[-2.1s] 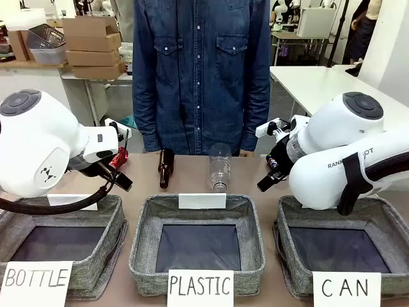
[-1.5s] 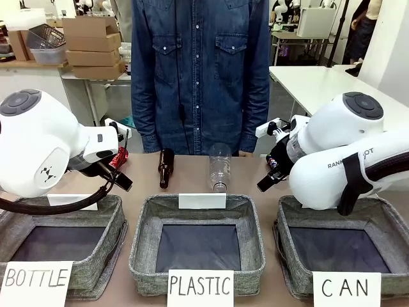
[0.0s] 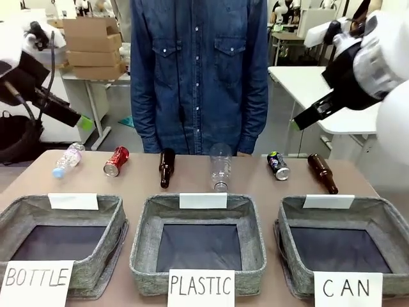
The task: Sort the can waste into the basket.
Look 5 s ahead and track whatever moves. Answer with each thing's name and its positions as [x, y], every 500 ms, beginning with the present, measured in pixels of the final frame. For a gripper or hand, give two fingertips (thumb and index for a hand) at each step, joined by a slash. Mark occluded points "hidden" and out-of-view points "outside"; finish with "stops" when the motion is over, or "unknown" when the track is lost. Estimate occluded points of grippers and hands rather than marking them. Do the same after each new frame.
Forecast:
small plastic water bottle with blue cap: [68, 160] [68, 160] [68, 160] [68, 160] [68, 160] [68, 160] [95, 136] [140, 97] [177, 67] [180, 101] [183, 228]
hand on the left: outside outside outside outside outside [77, 164]/[56, 163] [99, 138]/[90, 138] [135, 95]/[148, 97] [164, 61]/[195, 65] [172, 93]/[194, 105] [190, 211]/[177, 243]
robot's left gripper: [85, 125]/[66, 107] [84, 129]/[83, 129] [32, 107]/[43, 140] [20, 98]/[28, 135] [21, 102]/[30, 140] [30, 106]/[35, 142] outside outside outside outside [33, 108]/[25, 139]
robot's right gripper: [325, 107]/[295, 124] [327, 130]/[300, 129] [357, 133]/[354, 100] [362, 128]/[366, 86] stops

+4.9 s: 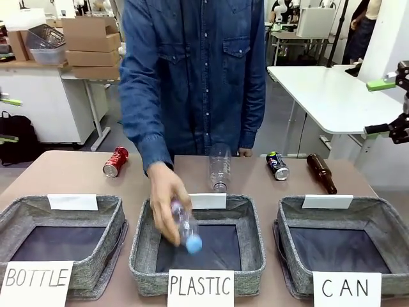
small plastic water bottle with blue cap: [184, 224] [176, 247] stops
crumpled red can: [116, 162] [116, 162] [116, 162] [116, 162] [116, 162] [116, 162] [115, 162] [111, 160] [102, 150] [65, 134] [2, 125]
brown glass bottle: [321, 173] [321, 173] [321, 173] [321, 173] [321, 173] [321, 173] [321, 173] [317, 167] [269, 131] [204, 83] [201, 63]
hand on the left: [190, 209]/[178, 244] [190, 219]/[176, 239] [171, 123]/[171, 131] [151, 164]/[147, 175] [150, 164]/[146, 175] outside outside outside outside outside [176, 77]/[178, 90]
hand on the right: [241, 157]/[245, 166] [241, 155]/[245, 165] [236, 162]/[240, 173] [226, 159]/[229, 169] [225, 159]/[229, 169] [247, 147]/[249, 155] [276, 145]/[282, 150] [307, 161]/[329, 165] [267, 125]/[271, 135] [211, 77]/[190, 91] [213, 63]/[187, 66]
robot's left gripper: [20, 105]/[16, 138] [47, 110]/[35, 139] [69, 110]/[56, 135] [122, 132]/[104, 141] [121, 148]/[100, 151] [129, 158]/[108, 161] [122, 166]/[116, 166] [117, 167]/[116, 167] [115, 163]/[113, 163] [76, 138]/[76, 139] outside

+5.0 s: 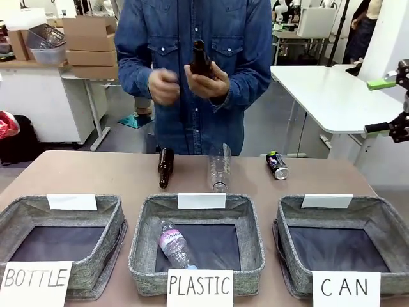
crumpled red can: [2, 125] hidden hidden hidden hidden [0, 116] [66, 127] [132, 139] [198, 151] [224, 155] [219, 158]
brown glass bottle: [201, 63] [199, 57] [151, 120] [103, 183] [56, 246] [43, 242] stops
hand on the left: [176, 77]/[178, 90] [192, 49]/[208, 67] [151, 112]/[152, 131] [110, 175]/[97, 195] [70, 238]/[42, 259] [125, 138]/[119, 148] outside outside outside outside outside
hand on the right: [213, 63]/[187, 66] [213, 58]/[191, 72] [221, 90]/[207, 101] [229, 122]/[223, 131] [236, 153]/[240, 161] [233, 161]/[236, 171] outside outside outside outside outside
robot's left gripper: outside outside outside outside outside outside [88, 130]/[88, 131] [201, 187]/[201, 187] [226, 192]/[226, 192] [226, 192]/[226, 192] [242, 188]/[241, 188]
robot's right gripper: [365, 130]/[367, 88] [365, 130]/[367, 88] [365, 129]/[367, 88] [365, 129]/[367, 88] [365, 129]/[367, 88] [365, 129]/[367, 88] [365, 129]/[367, 88] outside outside outside outside

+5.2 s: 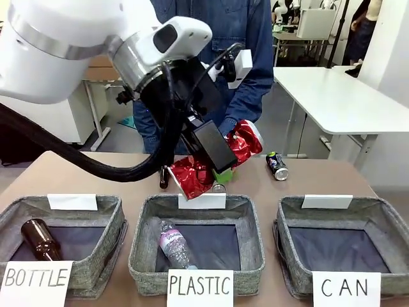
crumpled red can: [216, 159] [270, 177] [324, 195] [344, 206] [341, 221] [338, 256] [337, 253] [335, 249] stops
large clear plastic bottle: [220, 168] [213, 126] [207, 84] hidden hidden hidden hidden [203, 64] [203, 64] [200, 134] [197, 229]
hand on the right: outside outside [224, 64]/[187, 78] [224, 66]/[187, 80] [224, 69]/[187, 83] [224, 67]/[187, 81] [224, 66]/[187, 79] [224, 64]/[186, 76] [223, 63]/[186, 76] [212, 121]/[193, 135] [199, 196]/[205, 208]
robot's left gripper: [234, 192]/[234, 192] [305, 193]/[305, 192] [334, 214]/[333, 213] [350, 224]/[340, 210] [351, 224]/[337, 204] [356, 223]/[332, 192] [363, 206]/[336, 177] [244, 141]/[230, 134] [82, 137]/[95, 152] [50, 134]/[69, 158] [61, 132]/[77, 154]

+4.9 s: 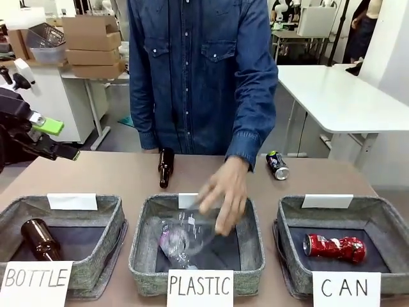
small plastic water bottle with blue cap: [176, 247] [171, 242] [166, 237] stops
brown glass bottle: [166, 167] [166, 167] [166, 167] [166, 167] [166, 167] [166, 167] [171, 160] [192, 126] [184, 91] [164, 96] [124, 162]
large clear plastic bottle: [197, 228] [199, 234] [201, 240] stops
black and lime soda can: [277, 166] [277, 166] [277, 166] [277, 166] [277, 166] [277, 166] [276, 166] [272, 167] [271, 167] [280, 164] [301, 154]
hand on the left: [159, 160]/[153, 171] outside outside outside outside [157, 152]/[151, 159] [181, 155]/[171, 163] [186, 110]/[197, 138] [174, 83]/[197, 94] [155, 91]/[180, 95] [125, 153]/[139, 163]
hand on the right: [197, 200]/[203, 212] [208, 181]/[212, 192] [219, 162]/[222, 171] [225, 156]/[228, 165] [227, 159]/[231, 169] [229, 162]/[233, 173] outside outside outside outside outside
robot's right gripper: outside outside [368, 144]/[336, 135] [360, 146]/[329, 143] [304, 156]/[284, 161] [300, 154]/[280, 159] [304, 156]/[283, 160] [291, 166]/[271, 171] [279, 174]/[273, 175] [275, 175]/[275, 176] [287, 169]/[278, 171]

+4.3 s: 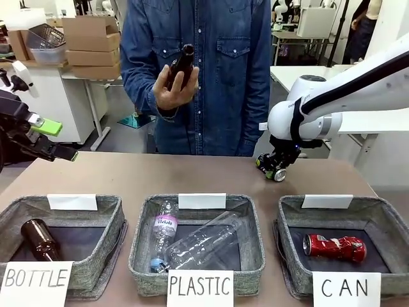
brown glass bottle: [180, 70] [140, 135] [100, 201] [73, 240] stops
black and lime soda can: [271, 168] [292, 158] [314, 148] [339, 153] [349, 189] [347, 218] [359, 237] [374, 249] stops
hand on the left: [167, 67]/[197, 68] [137, 128]/[156, 136] [108, 190]/[115, 204] [88, 214]/[87, 234] [129, 155]/[129, 168] outside outside outside outside outside outside
hand on the right: outside outside outside [237, 159]/[241, 169] [232, 162]/[236, 172] [225, 161]/[229, 171] [222, 159]/[226, 169] [224, 157]/[228, 168] [228, 161]/[232, 172] [230, 164]/[234, 174] outside
robot's left gripper: [60, 132]/[76, 155] [60, 132]/[76, 155] outside/[12, 117] outside outside outside outside outside [46, 136]/[65, 172] [34, 129]/[54, 165] [35, 129]/[54, 166]
robot's right gripper: [279, 174]/[270, 176] [282, 173]/[273, 175] [310, 154]/[300, 155] [349, 156]/[341, 157] [359, 201]/[356, 206] [357, 215]/[354, 223] [359, 211]/[356, 221] [355, 203]/[351, 213] [337, 183]/[334, 186] [312, 130]/[322, 101] [310, 125]/[321, 92]

